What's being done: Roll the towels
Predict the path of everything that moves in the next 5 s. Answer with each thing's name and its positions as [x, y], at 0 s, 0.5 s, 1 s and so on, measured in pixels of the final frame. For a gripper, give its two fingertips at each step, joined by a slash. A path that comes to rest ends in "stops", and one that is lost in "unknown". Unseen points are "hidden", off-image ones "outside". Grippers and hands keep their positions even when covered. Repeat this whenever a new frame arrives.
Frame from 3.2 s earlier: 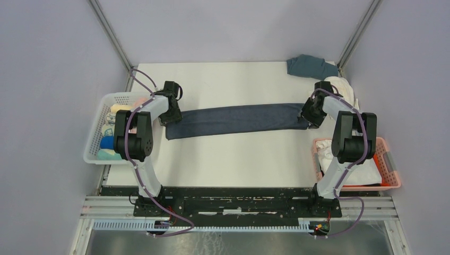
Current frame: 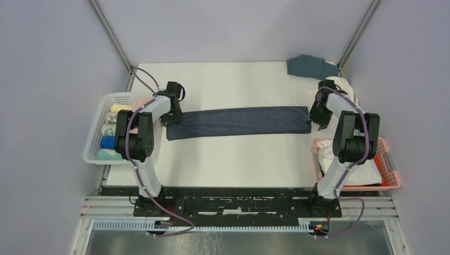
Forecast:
dark blue towel: [238, 122] [238, 122] [238, 122] [238, 122] [238, 122] [238, 122] [244, 123] [249, 123] [254, 124] [249, 125] [244, 126]
robot's left gripper: [165, 125]/[176, 123] [165, 125]/[176, 123] [165, 125]/[177, 123] [165, 125]/[177, 123] [165, 125]/[177, 123] [165, 125]/[177, 123] [171, 127]/[183, 125] [183, 128]/[195, 124] [194, 135]/[204, 131] [202, 136]/[206, 134] [205, 137]/[206, 136]
robot's right gripper: [311, 126]/[319, 129] [313, 130]/[318, 132] [311, 122]/[318, 124] [308, 116]/[314, 118] [305, 119]/[312, 120] [306, 120]/[306, 120] [318, 117]/[318, 117] [329, 100]/[329, 100] [278, 106]/[278, 106] [244, 111]/[244, 111] [229, 114]/[229, 114]

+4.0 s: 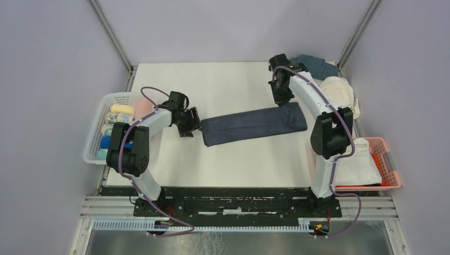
dark blue towel: [255, 124] [249, 125] [244, 126] stops
robot's left gripper: [194, 135]/[204, 130] [202, 136]/[206, 134] [205, 137]/[206, 136] [205, 137]/[206, 136] [205, 137]/[207, 136] [205, 137]/[207, 136] [196, 138]/[202, 135] [202, 133]/[209, 129] [207, 134]/[211, 132] [211, 132]/[211, 131] [211, 130]/[213, 129]
robot's right gripper: [281, 105]/[281, 105] [245, 111]/[245, 111] [230, 114]/[230, 114] [222, 117]/[222, 117] [216, 119]/[216, 119] [210, 126]/[212, 126] [221, 126]/[228, 126] [254, 124]/[261, 125] [261, 119]/[269, 120] [264, 121]/[272, 122] [266, 120]/[275, 122]

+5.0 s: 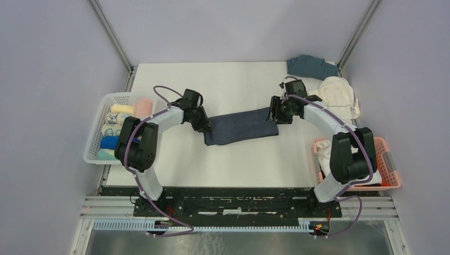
dark blue towel: [241, 127] [239, 126] [236, 126] [231, 125] [226, 125] [222, 124] [218, 124] [214, 124] [210, 123] stops
robot's left gripper: [212, 130]/[213, 129] [212, 127]/[212, 127] [206, 123]/[206, 123] [203, 113]/[203, 113] [201, 109]/[201, 109] [196, 116]/[196, 116] [193, 111]/[193, 111] [188, 105]/[188, 105] [178, 115]/[178, 115] [177, 122]/[178, 122] [165, 123]/[173, 122]
robot's right gripper: [266, 121]/[275, 122] [267, 122]/[278, 124] [268, 125]/[279, 127] [268, 126]/[279, 128] [266, 128]/[277, 129] [264, 128]/[275, 130] [264, 128]/[275, 130] [264, 128]/[275, 130] [262, 129]/[273, 131] [252, 133]/[263, 133] [240, 130]/[250, 131]

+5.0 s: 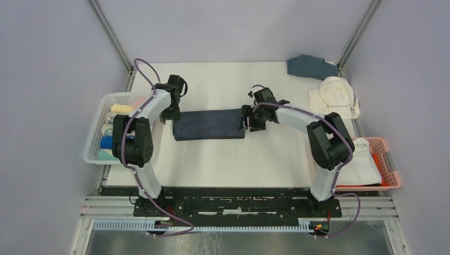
dark blue towel: [209, 125] [209, 126] [209, 127] [210, 127] [211, 126] [217, 128] [226, 130] [231, 130] [233, 127] stops
robot's left gripper: [165, 123]/[173, 121] [175, 139]/[179, 138] [175, 139]/[183, 137] [177, 119]/[184, 117] [175, 125]/[182, 123] [203, 106]/[216, 106] [198, 93]/[215, 91] [202, 122]/[214, 121] [218, 105]/[230, 104] [211, 98]/[225, 97] [219, 145]/[227, 144]
robot's right gripper: [239, 130]/[249, 130] [244, 134]/[246, 134] [254, 145]/[259, 145] [233, 114]/[239, 113] [239, 117]/[244, 117] [247, 146]/[253, 146] [254, 135]/[263, 134] [256, 145]/[261, 144] [244, 152]/[249, 152] [245, 140]/[251, 139] [239, 145]/[242, 144]

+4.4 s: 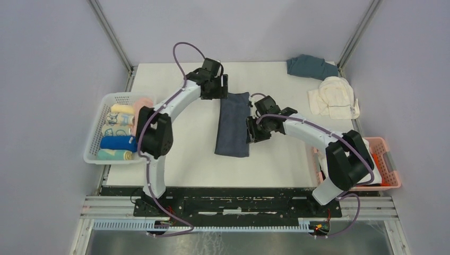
robot's left gripper: [213, 98]/[227, 98] [219, 141]/[228, 141] [209, 140]/[217, 139] [186, 135]/[202, 129] [184, 153]/[199, 144] [191, 156]/[205, 146] [202, 154]/[212, 145] [206, 148]/[208, 146] [207, 147]/[207, 147] [207, 147]/[207, 147] [203, 143]/[208, 139]
robot's right gripper: [246, 143]/[252, 142] [239, 143]/[243, 142] [232, 154]/[236, 152] [224, 157]/[230, 150] [227, 159]/[232, 152] [230, 155]/[230, 155] [228, 156]/[228, 156] [228, 158]/[228, 158] [222, 159]/[226, 152] [222, 160]/[223, 158] [221, 158]/[221, 158]

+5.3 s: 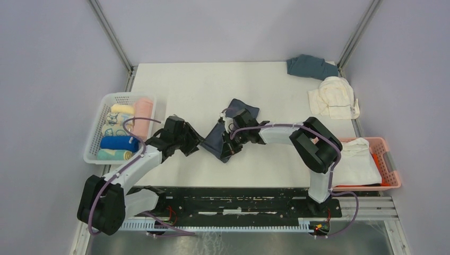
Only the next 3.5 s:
robot's left gripper: [198, 147]/[206, 140] [199, 154]/[205, 148] [202, 154]/[208, 148] [205, 151]/[210, 145] [207, 147]/[212, 142] stops
robot's right gripper: [220, 158]/[220, 158] [223, 154]/[223, 154] [224, 155]/[224, 155] [225, 155]/[225, 155] [226, 154]/[227, 154] [224, 149]/[228, 145] [221, 160]/[225, 154] [224, 160]/[228, 153]

